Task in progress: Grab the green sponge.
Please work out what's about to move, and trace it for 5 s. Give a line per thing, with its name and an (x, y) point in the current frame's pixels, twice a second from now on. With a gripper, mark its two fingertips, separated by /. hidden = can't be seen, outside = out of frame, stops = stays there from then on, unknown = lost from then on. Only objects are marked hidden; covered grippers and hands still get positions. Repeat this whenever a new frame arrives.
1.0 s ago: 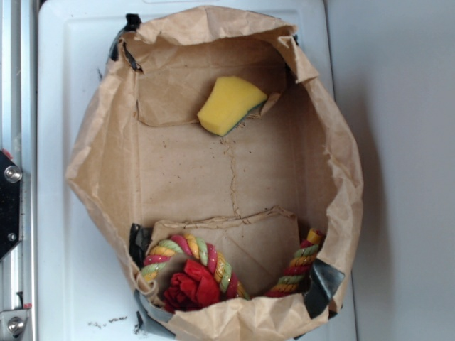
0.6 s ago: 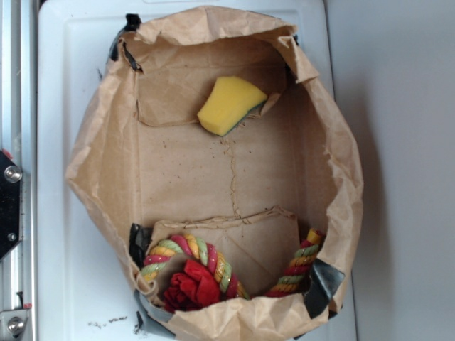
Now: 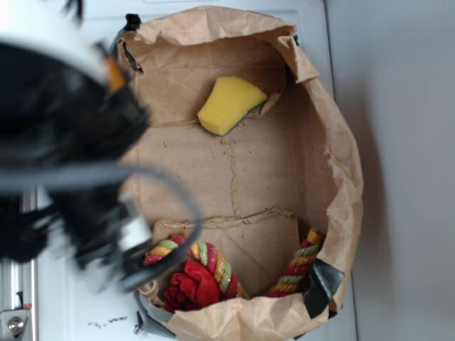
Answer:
black robot gripper: (68, 153)/(128, 231) (148, 119)/(201, 189) (162, 112)/(210, 177) (175, 104)/(220, 164) (200, 91)/(242, 149) (228, 76)/(267, 134) (205, 78)/(242, 134) (163, 92)/(203, 148) (155, 95)/(195, 151) (155, 96)/(195, 151) (166, 93)/(205, 148)

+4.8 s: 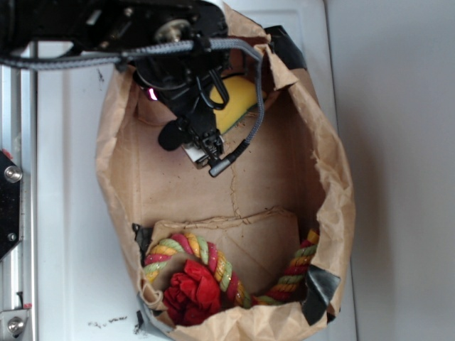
yellow and green sponge: (229, 105) (229, 105) (229, 105) (229, 105) (229, 105) (229, 105) (230, 107) (228, 109) (201, 106) (203, 132) (205, 158)
black robot gripper: (156, 97)/(196, 152) (181, 88)/(220, 142) (205, 79)/(245, 132) (215, 76)/(253, 128) (214, 78)/(249, 127) (213, 81)/(246, 125) (216, 90)/(245, 121) (217, 95)/(242, 120) (190, 92)/(215, 118) (192, 118)/(219, 149) (193, 143)/(222, 180)

